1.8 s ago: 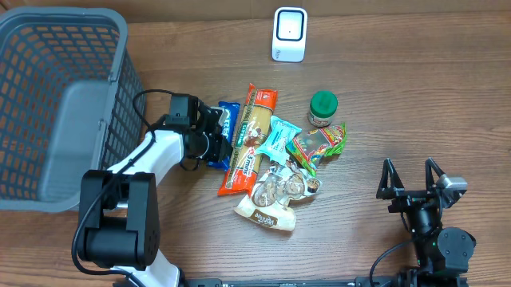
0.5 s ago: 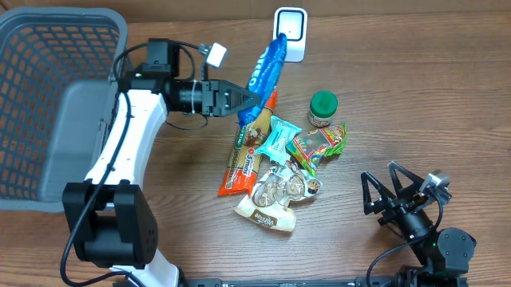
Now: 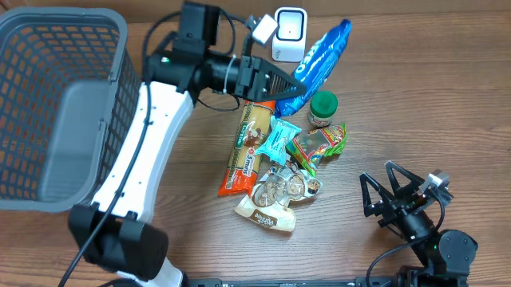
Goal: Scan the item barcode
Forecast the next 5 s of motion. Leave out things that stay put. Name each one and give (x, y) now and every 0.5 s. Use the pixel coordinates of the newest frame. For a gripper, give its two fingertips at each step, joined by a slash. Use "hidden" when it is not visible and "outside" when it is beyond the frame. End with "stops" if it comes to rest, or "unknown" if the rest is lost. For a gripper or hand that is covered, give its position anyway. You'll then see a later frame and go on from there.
blue Oreo packet: (315, 69) (311, 77) (283, 76) (261, 86) (241, 105) (248, 110) (255, 104) (270, 107) (282, 111) (284, 110) (288, 108)
robot's left gripper: (302, 89)/(302, 88) (299, 99)/(298, 98) (276, 92)/(276, 91) (235, 115)/(236, 113) (235, 122)/(237, 120) (246, 122)/(248, 120) (253, 117)/(253, 115) (263, 121)/(263, 119) (278, 128)/(278, 127) (278, 128)/(278, 127) (275, 132)/(280, 129)
robot's right gripper: (362, 174)/(386, 163) (366, 177)/(384, 158) (316, 163)/(332, 146) (293, 147)/(308, 129) (290, 155)/(304, 137) (275, 139)/(292, 134) (278, 132)/(291, 117) (285, 115)/(296, 101) (283, 113)/(291, 104) (286, 105)/(289, 102) (287, 103)/(288, 101)

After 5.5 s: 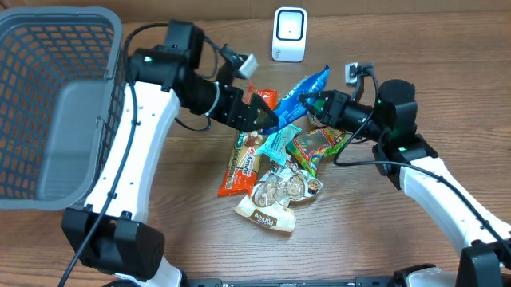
blue Oreo packet: (296, 100) (310, 92) (310, 85) (308, 100) (311, 117) (304, 105) (295, 81) (299, 67) (288, 83) (281, 96) (277, 98)
robot's left gripper: (250, 113)/(276, 121) (240, 120)/(273, 148) (183, 92)/(223, 111) (185, 108)/(221, 125) (198, 118)/(234, 134) (210, 119)/(245, 135) (225, 116)/(258, 131) (233, 106)/(249, 119) (253, 94)/(251, 113) (277, 99)/(272, 121) (294, 109)/(287, 131)
robot's right gripper: (301, 97)/(303, 99) (315, 91)/(317, 94) (319, 82)/(322, 85) (321, 93)/(325, 96) (322, 107)/(326, 109) (314, 93)/(319, 96) (304, 68)/(310, 70) (309, 53)/(315, 52) (288, 78)/(292, 74) (281, 93)/(285, 91) (276, 93)/(279, 90)

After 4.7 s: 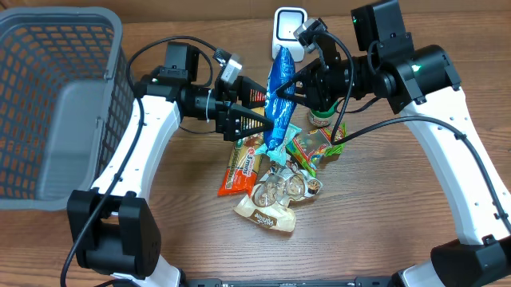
blue Oreo packet: (279, 97) (275, 99) (274, 100) (276, 99) (276, 98) (276, 95) (274, 80) (275, 54) (284, 33) (291, 14) (295, 7)
robot's left gripper: (279, 100)/(273, 122) (291, 108)/(285, 130) (286, 108)/(282, 122) (280, 107)/(277, 116) (279, 111)/(278, 113) (279, 112)/(278, 113) (276, 94)/(277, 95) (283, 70)/(284, 71) (282, 21)/(283, 22) (291, 11)/(292, 11) (296, 3)/(298, 3)
robot's right gripper: (280, 92)/(283, 89) (275, 94)/(278, 91) (275, 94)/(278, 91) (275, 94)/(278, 91) (271, 98)/(282, 86) (268, 100)/(293, 77) (350, 77)/(401, 57) (370, 87)/(426, 73) (369, 94)/(424, 82) (365, 98)/(419, 85) (355, 96)/(406, 84)

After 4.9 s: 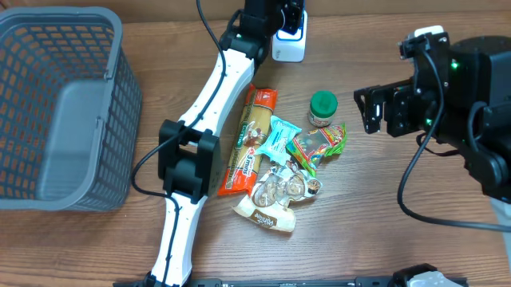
blue Oreo packet: (294, 6) (298, 11) (399, 36) (414, 80) (430, 124) (436, 133) (437, 133) (437, 133) (437, 133) (437, 133) (444, 134)
robot's left gripper: outside (298, 9)/(299, 10) (401, 51)/(402, 52) (494, 148)/(495, 150) (435, 130)/(450, 149) (407, 119)/(433, 145) (324, 55)/(357, 77) (273, 78)/(303, 96) (217, 85)/(252, 103) (201, 108)/(234, 122) (199, 116)/(233, 130)
robot's right gripper: (356, 96)/(407, 84) (361, 97)/(413, 85) (450, 132)/outside (444, 140)/outside (442, 143)/(508, 149) (474, 157)/outside (464, 140)/outside (430, 135)/(436, 139) (415, 123)/(415, 123) (419, 127)/(419, 127) (421, 140)/(421, 140)

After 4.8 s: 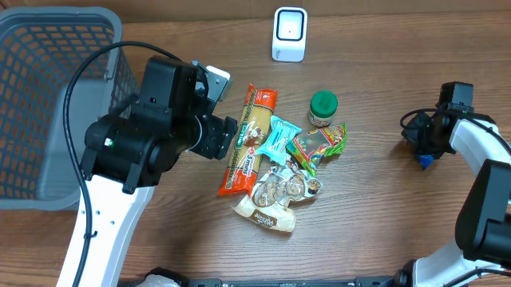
blue Oreo packet: (437, 133) (455, 136) (471, 133) (474, 132) (475, 131) (492, 130) hidden hidden hidden hidden (509, 130)
robot's left gripper: (200, 116)/(233, 130) (199, 117)/(233, 130) (200, 117)/(234, 131) (210, 109)/(244, 124) (217, 104)/(251, 119) (219, 99)/(255, 116) (221, 92)/(258, 109) (221, 97)/(256, 112) (185, 142)/(221, 157) (192, 164)/(234, 175) (212, 163)/(247, 171)
robot's right gripper: (411, 138)/(411, 138) (442, 148)/(442, 148) (474, 143)/(474, 143) (438, 127)/(438, 127) (451, 130)/(451, 130) (463, 121)/(463, 121) (509, 140)/(509, 140) (478, 110)/(478, 110) (410, 69)/(434, 79) (370, 90)/(399, 98) (364, 103)/(397, 112)

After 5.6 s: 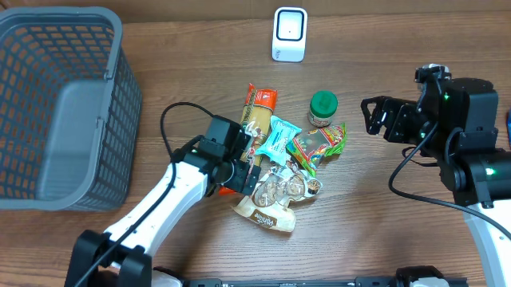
orange spaghetti packet: (249, 140) (249, 139) (250, 137) (249, 133) (247, 127) (246, 120) (232, 107) (255, 114) stops
grey plastic basket: (61, 108) (61, 108) (61, 108) (61, 108) (61, 108) (61, 108) (48, 112) stops
robot's left gripper: (221, 168)/(254, 180) (221, 168)/(252, 179) (232, 172)/(245, 176) (237, 168)/(239, 168) (231, 155)/(232, 155) (222, 142)/(222, 141) (206, 132)/(206, 132) (223, 125)/(223, 125) (227, 109)/(227, 109) stops
robot's right gripper: (361, 104)/(398, 109) (340, 119)/(373, 117) (328, 132)/(350, 125) (327, 143)/(350, 137) (297, 163)/(303, 159) (281, 165)/(289, 160) (272, 168)/(295, 152) (265, 141)/(289, 128) (263, 129)/(286, 123) (263, 126)/(287, 126) (259, 111)/(280, 118)

